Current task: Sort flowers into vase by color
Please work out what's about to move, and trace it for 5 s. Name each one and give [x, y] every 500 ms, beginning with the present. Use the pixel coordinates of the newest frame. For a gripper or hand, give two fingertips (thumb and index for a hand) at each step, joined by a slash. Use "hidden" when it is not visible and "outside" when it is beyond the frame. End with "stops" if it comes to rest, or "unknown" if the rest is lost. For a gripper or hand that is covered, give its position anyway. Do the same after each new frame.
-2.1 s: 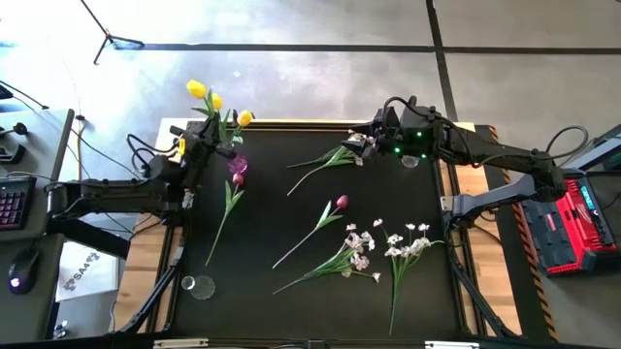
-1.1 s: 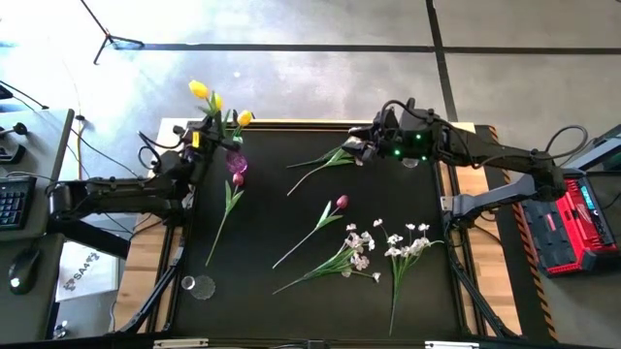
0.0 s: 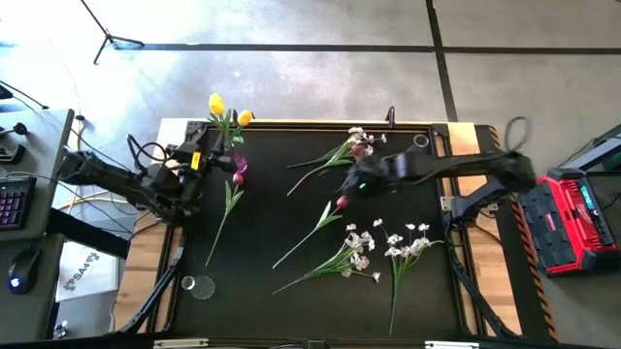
dark red tulip: [314, 229] [314, 229] [315, 228] [338, 220] [363, 189] [418, 139] [441, 120] [459, 104] [456, 102] [440, 106] [430, 113]
pale pink blossom sprig: [335, 262] [335, 262] [335, 262] [338, 263] [355, 265] stops
left gripper: [205, 124]/[223, 133] [223, 150]/[239, 161] [251, 173]/[261, 185] [269, 178]/[278, 191] [270, 174]/[278, 188] [267, 171]/[277, 179] [272, 180]/[281, 187] [277, 187]/[285, 194] [279, 187]/[286, 194] [280, 189]/[286, 197] [271, 192]/[277, 202]
right gripper: [337, 189]/[344, 199] [322, 212]/[334, 219] [325, 214]/[331, 217] [339, 202]/[343, 204] [359, 172]/[364, 173] [416, 133]/[421, 134] [445, 112]/[449, 114] [468, 94]/[472, 97] [464, 92]/[468, 94] [445, 94]/[448, 97] [423, 102]/[428, 107]

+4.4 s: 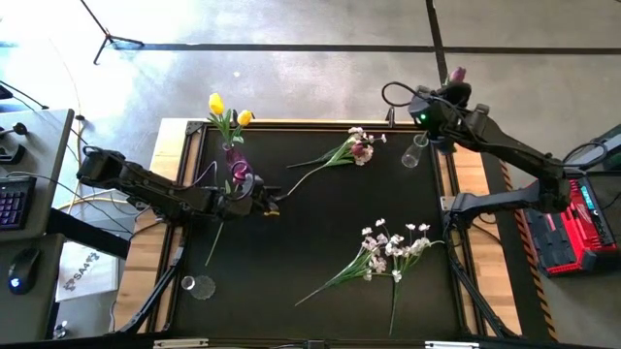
dark red tulip: [441, 105] [431, 112] [421, 119] [411, 126] stops
dark red tulip: [226, 215] [226, 215] [226, 215] [226, 215] [226, 215] [229, 217] [274, 226] [301, 194] [306, 182] [311, 177] [319, 177]
left gripper: [281, 188]/[287, 196] [272, 192]/[278, 201] [263, 195]/[269, 207] [253, 199]/[259, 213] [234, 204]/[238, 217] [230, 209]/[232, 214] [274, 220]/[274, 224] [299, 201]/[299, 205] [305, 192]/[305, 196] [309, 186]/[310, 192] [314, 180]/[318, 191]
right gripper: [447, 93]/[451, 96] [426, 101]/[430, 106] [405, 109]/[409, 116] [385, 117]/[390, 126] [380, 126]/[392, 135] [379, 132]/[393, 143] [381, 163]/[388, 179] [338, 181]/[334, 193] [322, 173]/[316, 186] [316, 169]/[312, 179] [319, 171]/[318, 176]

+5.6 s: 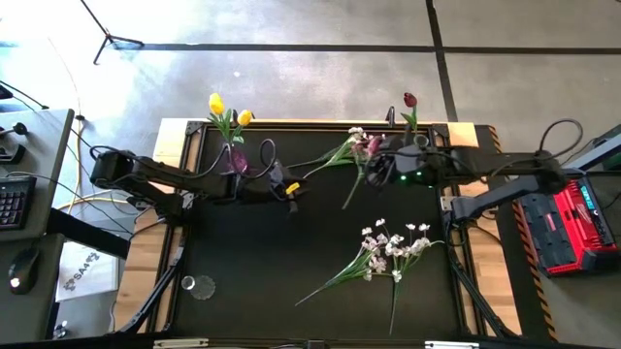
dark red tulip: [362, 170] [396, 171] [434, 138] [460, 112] [450, 114] [441, 118] [437, 125] [437, 143] [448, 159] stops
left gripper: [307, 178]/[308, 191] [318, 182]/[321, 194] [327, 183]/[321, 193] [324, 175]/[318, 188] [322, 166]/[316, 183] [321, 161]/[315, 179] [321, 160]/[315, 180] [319, 162]/[313, 182] [316, 166]/[312, 185] [313, 169]/[310, 188] [311, 173]/[309, 191]
right gripper: [361, 166]/[362, 170] [398, 160]/[400, 164] [440, 131]/[441, 135] [465, 107]/[468, 111] [455, 105]/[458, 108] [445, 104]/[449, 107] [437, 105]/[442, 109] [425, 113]/[434, 125] [427, 117]/[431, 133] [426, 116]/[435, 131] [444, 111]/[453, 128]

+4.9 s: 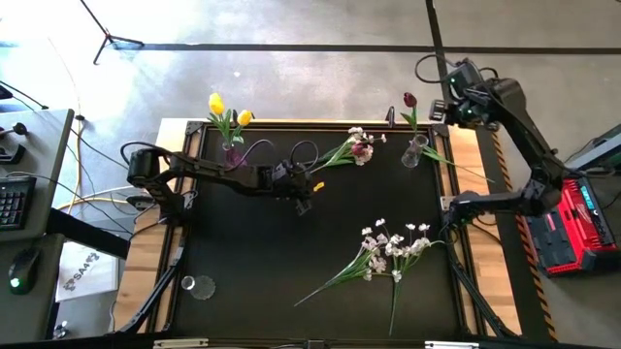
dark red tulip: [411, 126] [407, 127] [402, 128] [400, 128] stops
clear glass vase: [414, 152] [410, 153] [406, 154] stops
right gripper: [445, 109]/[455, 125] [439, 122]/[447, 139] [433, 135]/[439, 153] [429, 144]/[433, 161] [425, 143]/[429, 160] [425, 142]/[429, 159] [427, 140]/[429, 157] [433, 137]/[434, 154] [427, 142]/[428, 159] [423, 143]/[424, 161] [420, 145]/[421, 162]
human hand: outside outside outside [419, 347]/[409, 347] [415, 347]/[407, 343] [414, 347]/[407, 342] [413, 347]/[412, 338] [424, 347]/[425, 343] [417, 347]/[427, 344] outside outside

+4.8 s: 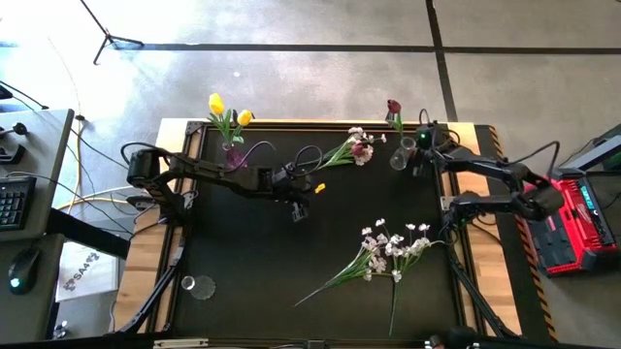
dark red tulip: [448, 152] [448, 152] [448, 152] [448, 152] [448, 152] [448, 152] [450, 145] [454, 127] [450, 98] [445, 70] [383, 95]
left gripper: [311, 177]/[310, 196] [311, 175]/[310, 193] [310, 172]/[309, 191] [310, 170]/[309, 188] [310, 169]/[309, 188] [310, 169]/[309, 187] [310, 169]/[310, 187] [310, 169]/[310, 187] [318, 165]/[316, 184] [325, 161]/[323, 180] [325, 156]/[322, 174]
right gripper: [420, 144]/[421, 162] [419, 145]/[420, 161] [418, 145]/[419, 161] [417, 145]/[417, 160] [418, 147]/[418, 157] [419, 148]/[419, 155] [422, 138]/[422, 143] [428, 113]/[431, 117] [421, 98]/[424, 100] [414, 82]/[418, 83] [378, 101]/[381, 105]

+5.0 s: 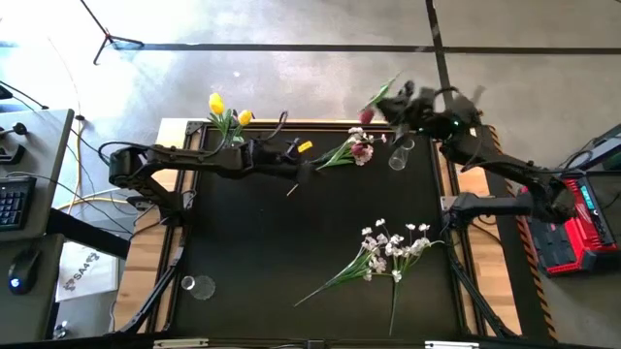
dark red tulip: [383, 95] [353, 142] [355, 172] [353, 174] [352, 173] [354, 151] [359, 130] [366, 130] [380, 131] [408, 125] [438, 114]
left gripper: [325, 156]/[322, 174] [314, 155]/[313, 165] [305, 164]/[307, 176] [324, 178]/[323, 198] [329, 190]/[326, 200] [330, 178]/[328, 183] [329, 160]/[329, 164] [328, 158]/[329, 164] [326, 163]/[329, 172] [323, 177]/[327, 185] [321, 187]/[325, 195]
right gripper: [378, 101]/[381, 105] [382, 134]/[383, 139] [379, 142]/[381, 146] [371, 144]/[373, 148] [369, 144]/[372, 148] [368, 148]/[366, 155] [362, 154]/[356, 163] [360, 147]/[352, 155] [378, 129]/[370, 134] [409, 120]/[408, 124] [442, 107]/[446, 110]

